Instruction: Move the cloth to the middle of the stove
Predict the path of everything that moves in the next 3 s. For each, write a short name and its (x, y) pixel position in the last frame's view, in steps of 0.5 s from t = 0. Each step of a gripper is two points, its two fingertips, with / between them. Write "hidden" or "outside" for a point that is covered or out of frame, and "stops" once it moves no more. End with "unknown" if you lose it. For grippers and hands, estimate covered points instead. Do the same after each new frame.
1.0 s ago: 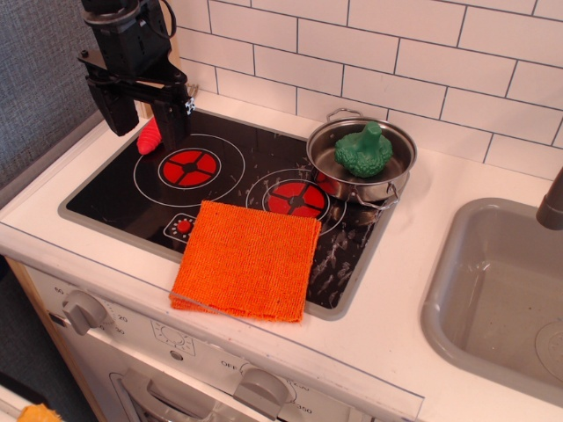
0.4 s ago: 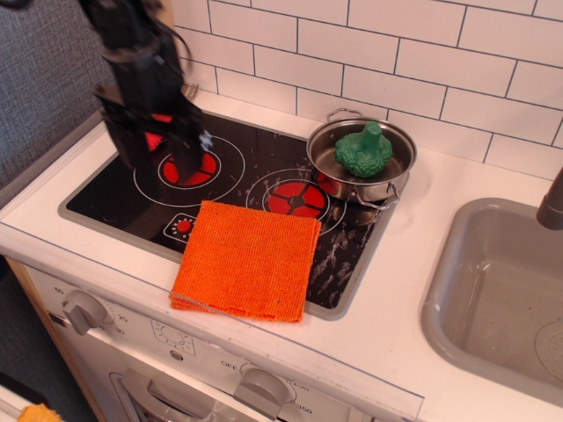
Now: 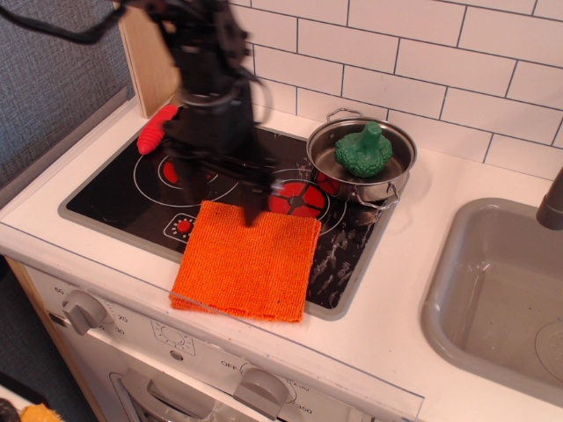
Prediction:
orange cloth: (247, 261) (247, 261) (245, 260) (241, 246) (216, 182) (216, 175) (215, 168)
black robot gripper: (194, 209)/(252, 225) (220, 225)/(275, 251) (206, 245)/(259, 272) (202, 233)/(254, 258) (180, 165)/(229, 183) (191, 137)/(239, 153) (208, 113)/(255, 128)

